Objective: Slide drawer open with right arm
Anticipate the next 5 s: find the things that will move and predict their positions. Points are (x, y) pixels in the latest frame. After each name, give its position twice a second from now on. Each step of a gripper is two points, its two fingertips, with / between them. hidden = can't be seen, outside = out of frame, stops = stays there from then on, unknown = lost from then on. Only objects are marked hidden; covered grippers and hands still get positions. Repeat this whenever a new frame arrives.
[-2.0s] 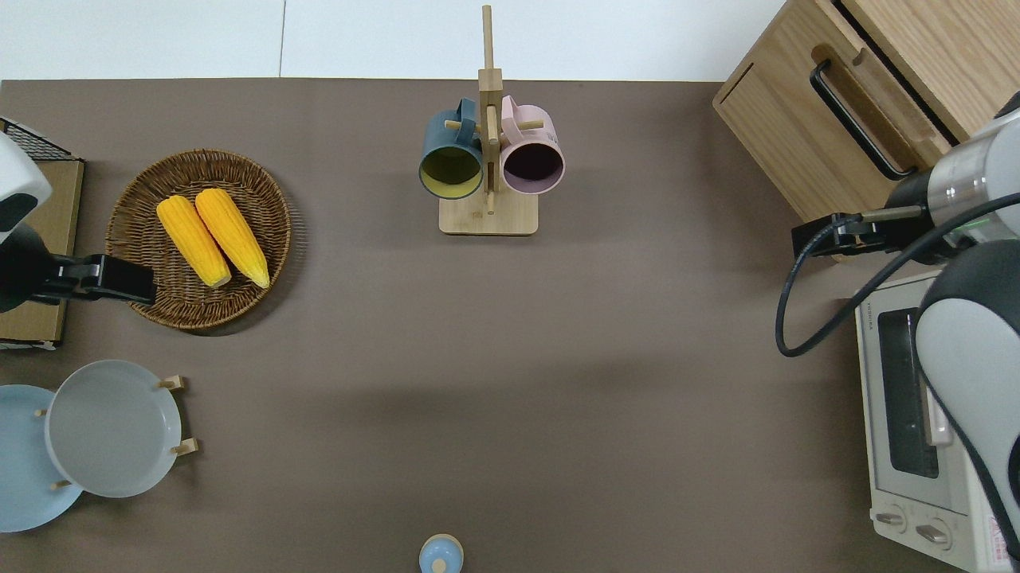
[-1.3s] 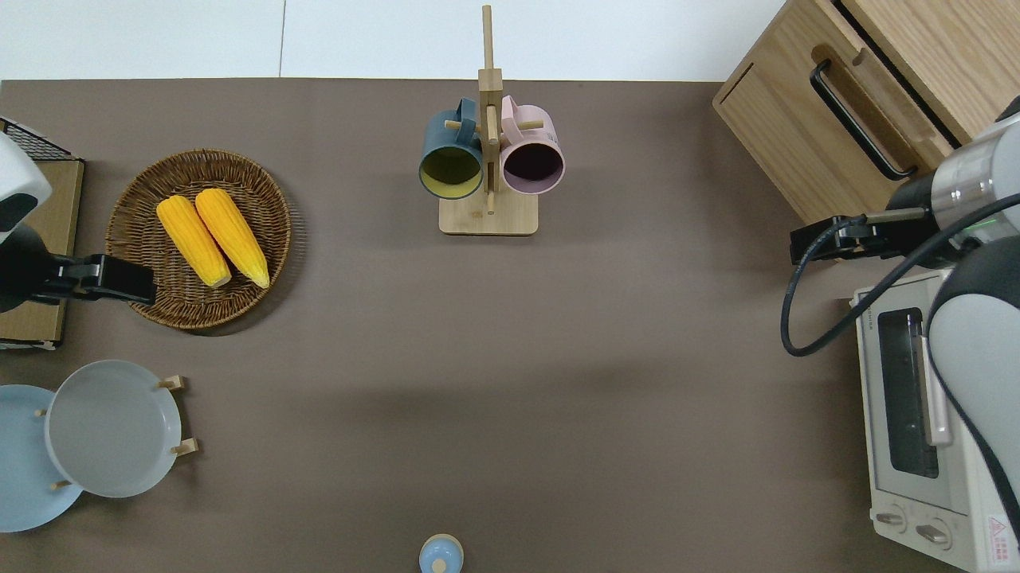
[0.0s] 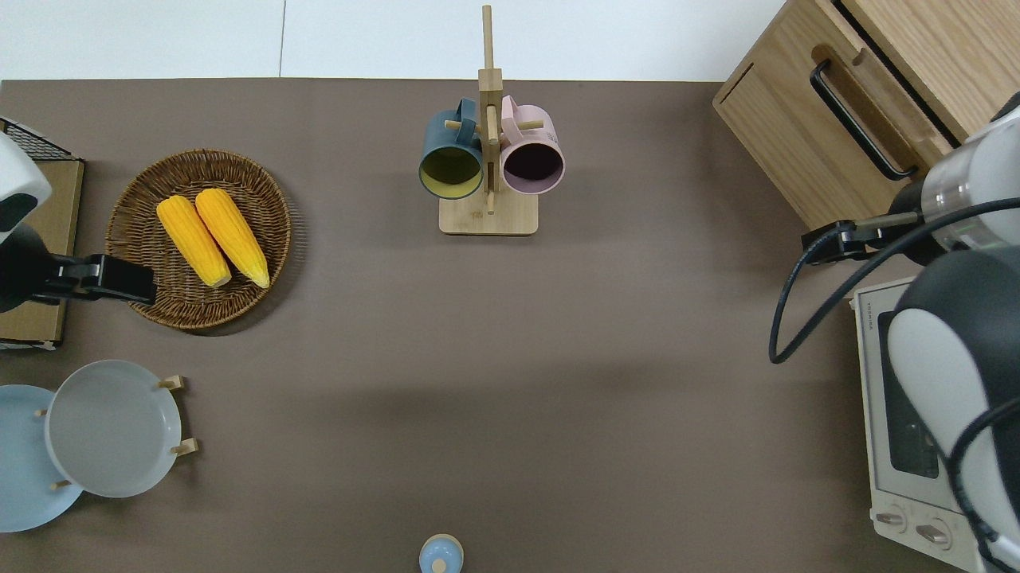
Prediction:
robot's right gripper: (916, 240)/(824, 254) (927, 228)/(829, 254) (910, 219)/(819, 252) (909, 188)/(832, 227) (879, 144)/(819, 186) (875, 124)/(823, 161) (882, 119)/(833, 152) (894, 100)/(846, 135) (895, 94)/(853, 126) (876, 102)/(866, 110) (875, 102)/(866, 109)

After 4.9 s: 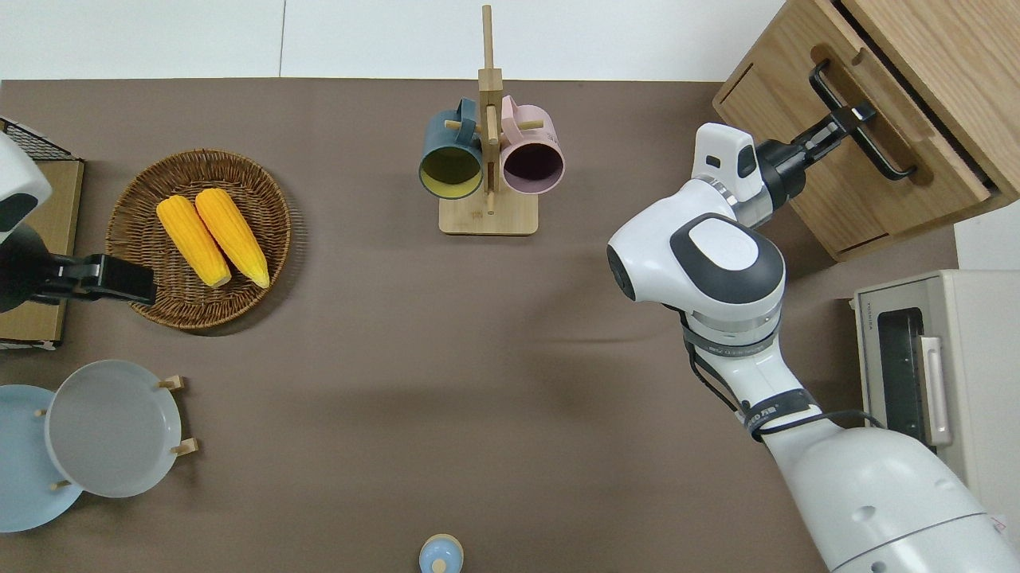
wooden drawer with black handle: (961, 59) (937, 75) (895, 103) (864, 124) (838, 142) (811, 160) stops
robot's right gripper: (875, 102)/(866, 109) (856, 114)/(848, 121) (807, 147)/(800, 153) (768, 174)/(762, 179) (734, 195)/(729, 200) (714, 211)/(709, 215) (711, 211)/(704, 219) (709, 199)/(687, 225) (709, 203)/(680, 226) (699, 226)/(664, 241) (687, 240)/(638, 251)

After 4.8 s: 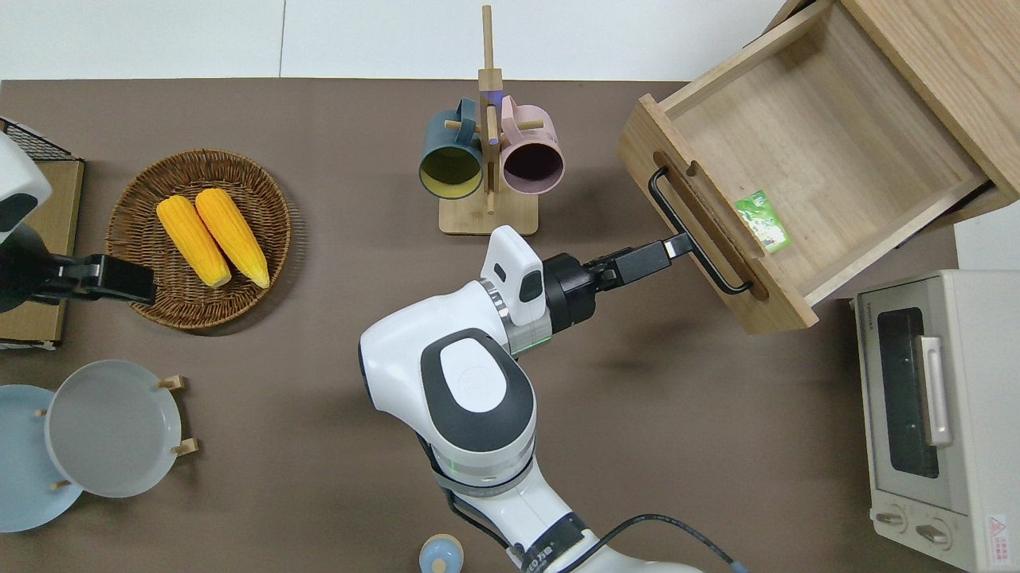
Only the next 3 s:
robot's right gripper: (691, 239)/(649, 251) (688, 246)/(630, 254) (739, 243)/(660, 248) (791, 257)/(696, 256) (852, 262)/(752, 255) (898, 255)/(804, 241) (899, 252)/(811, 239)

